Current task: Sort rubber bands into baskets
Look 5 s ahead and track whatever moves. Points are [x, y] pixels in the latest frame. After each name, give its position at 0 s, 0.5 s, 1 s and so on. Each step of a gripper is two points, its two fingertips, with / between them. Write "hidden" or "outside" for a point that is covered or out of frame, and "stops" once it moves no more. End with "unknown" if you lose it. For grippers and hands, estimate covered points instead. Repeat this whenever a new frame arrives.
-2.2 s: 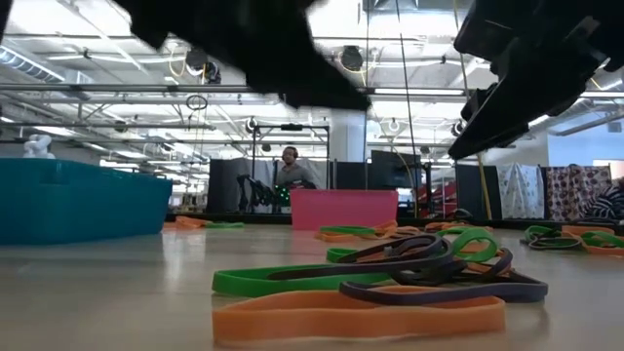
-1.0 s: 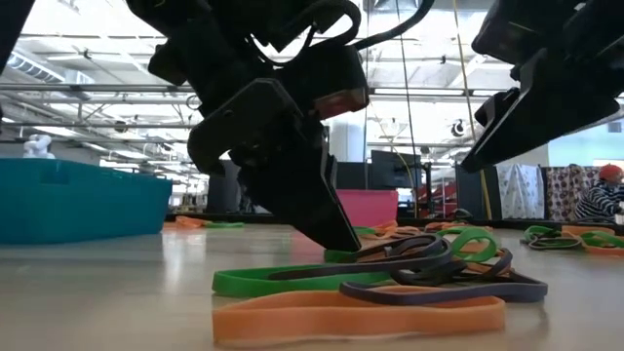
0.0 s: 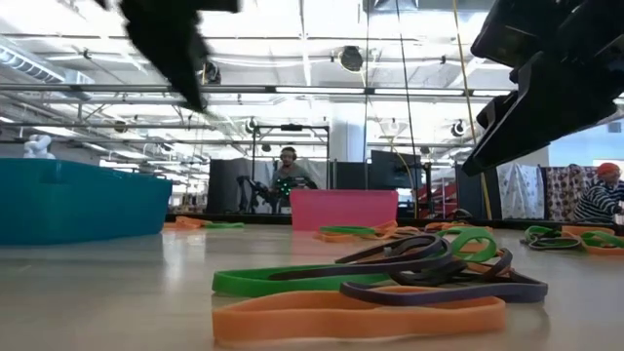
green rubber band: [210, 118] [122, 119] [97, 151] hidden hidden hidden hidden hidden hidden hidden hidden
green rubber band: [604, 239] [604, 239] [604, 239] [604, 239] [604, 239] [604, 239] [603, 239] [603, 239] [591, 177] [551, 122] [503, 71]
robot's left gripper: [200, 113]/[200, 113] [120, 105]/[120, 105] [86, 143]/[84, 144] [97, 143]/[92, 147] [269, 100]/[266, 96] [376, 89]/[375, 87] [391, 115]/[388, 113] [392, 113]/[388, 111] [394, 105]/[391, 102] [473, 42]/[478, 33] [500, 45]/[509, 37]
robot's right gripper: [480, 162]/[467, 171] [480, 163]/[467, 170] [480, 162]/[468, 170] [490, 159]/[473, 169] outside/[603, 190] outside outside outside outside [508, 56]/[508, 56] [513, 55]/[513, 55]

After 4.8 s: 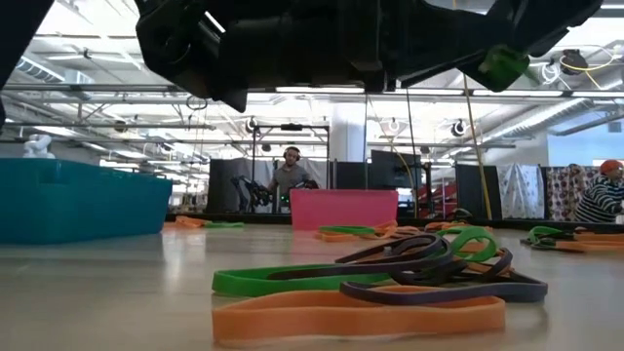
green rubber band: [511, 66] [492, 78] [468, 90] [214, 113] hidden hidden hidden hidden hidden hidden hidden
robot's left gripper: [501, 36]/[510, 27] [502, 55]/[505, 52] [459, 107]/[459, 107] [196, 133]/[196, 133] [98, 131]/[98, 131] [102, 132]/[100, 132] [275, 99]/[272, 95] [347, 164]/[343, 166] [375, 167]/[372, 168] [439, 94]/[435, 85] [562, 8]/outside
robot's right gripper: [511, 55]/[511, 56] [514, 55]/[514, 55] [500, 74]/[484, 88] [506, 136]/[480, 143] [528, 162]/[501, 167] [610, 153]/[565, 169] outside outside outside outside outside

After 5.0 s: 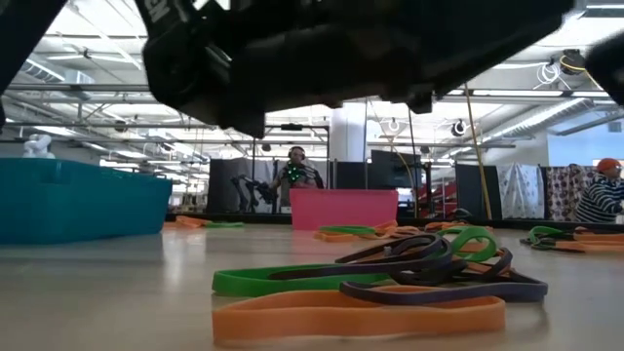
green rubber band: hidden [616, 37] [601, 64] [601, 78] [453, 90] [305, 102] [158, 114] hidden hidden hidden hidden
robot's left gripper: [562, 8]/outside [604, 11]/outside [611, 15]/outside [604, 34]/[618, 19] [607, 31]/[608, 31] [390, 133]/[390, 133] [157, 108]/[157, 108] [111, 157]/[110, 159] [101, 148]/[95, 153] [289, 96]/[286, 88] [439, 195]/[441, 193]
robot's right gripper: outside outside [593, 68]/[593, 68] [598, 72]/[597, 72] [604, 68]/[583, 74] [616, 104]/[554, 113] [618, 107]/[554, 115] [619, 107]/[555, 116] [618, 106]/[555, 116] [584, 99]/[540, 115] [596, 77]/[551, 95]

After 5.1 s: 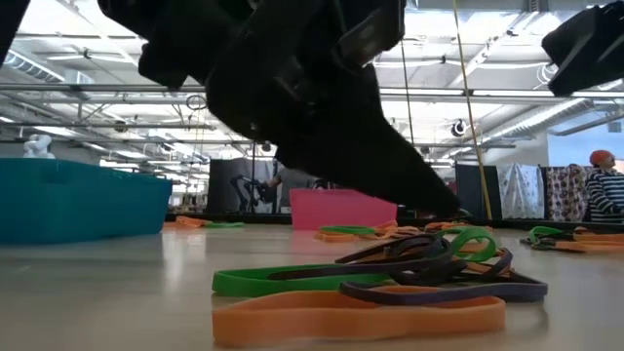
green rubber band: [467, 244] [467, 244] [467, 244] [467, 244] [466, 245] [423, 185] [365, 83] [235, 107] [138, 146] hidden hidden
orange rubber band: [466, 260] [466, 260] [466, 260] [466, 260] [466, 259] [408, 174] [307, 200] [266, 254] stops
dark purple rubber band: [365, 260] [365, 260] [365, 260] [365, 260] [364, 259] [329, 239] [331, 257] [347, 277] stops
dark purple rubber band: [392, 251] [392, 251] [392, 251] [392, 251] [390, 249] [376, 227] [371, 243] [372, 263] stops
dark purple rubber band: [451, 267] [451, 267] [451, 267] [451, 267] [451, 266] [453, 246] [439, 254] [429, 268] stops
robot's left gripper: [447, 206]/[450, 206] [455, 222]/[458, 222] [453, 224]/[455, 224] [450, 227]/[453, 226] [450, 228]/[451, 227] [436, 132]/[436, 132] [359, 29]/[359, 29] [248, 93]/[248, 93] [126, 120]/[126, 120] [105, 154]/[103, 156] [131, 148]/[126, 153]
robot's right gripper: [600, 73]/[555, 92] [611, 69]/[562, 89] [612, 69]/[562, 89] [613, 70]/[563, 90] [613, 70]/[563, 90] [614, 71]/[564, 91] [616, 73]/[564, 91] [616, 74]/[563, 90] [587, 82]/[543, 95] [585, 85]/[540, 94] [496, 125]/[482, 120]

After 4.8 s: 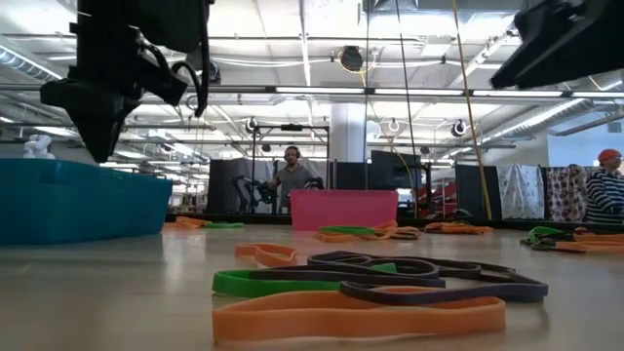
orange rubber band: [449, 226] [449, 226] [449, 226] [449, 226] [449, 226] [449, 226] [449, 226] [449, 226] [449, 226] [447, 205] [445, 177]
robot's left gripper: [106, 156]/[100, 162] [220, 93]/[220, 92] [267, 66]/[261, 56] [278, 54]/[272, 45] [280, 50]/[274, 42] [279, 55]/[273, 48] [278, 62]/[272, 55] stops
robot's right gripper: [511, 92]/[490, 91] [476, 139]/[476, 136] [447, 180]/[457, 181] [456, 224]/[467, 222] [451, 216]/[462, 215] [448, 220]/[453, 220] [452, 222]/[456, 222] [452, 221]/[456, 220] [454, 229]/[458, 228] [454, 221]/[454, 221] [442, 158]/[442, 158]

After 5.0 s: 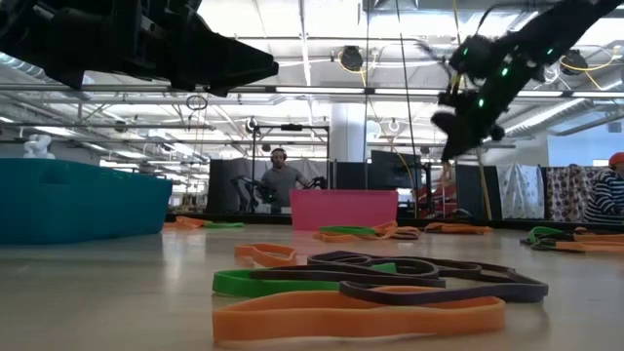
green rubber band: [449, 164] [448, 150] [449, 148] [434, 127] [476, 86] [481, 104] [518, 128] [520, 140] [501, 123] [492, 116] [483, 117]
orange rubber band: [445, 177] [449, 161] [435, 224] stops
robot's left gripper: [278, 67]/[271, 60] [278, 66]/[271, 60] [278, 66]/[271, 59] [288, 50]/[281, 41] [386, 62]/[389, 53] [460, 102]/[471, 98] [460, 121]/[468, 119] [458, 136]/[462, 135] [462, 120]/[467, 117] [462, 119]/[468, 115] [465, 115]/[467, 114]
robot's right gripper: [442, 158]/[442, 158] [446, 142]/[446, 142] [443, 143]/[443, 143] [424, 115]/[424, 115] [467, 63]/[467, 63] [487, 83]/[487, 83] [492, 97]/[492, 97] [505, 120]/[505, 120] [495, 97]/[495, 97] [477, 92]/[477, 92] [475, 93]/[475, 93]

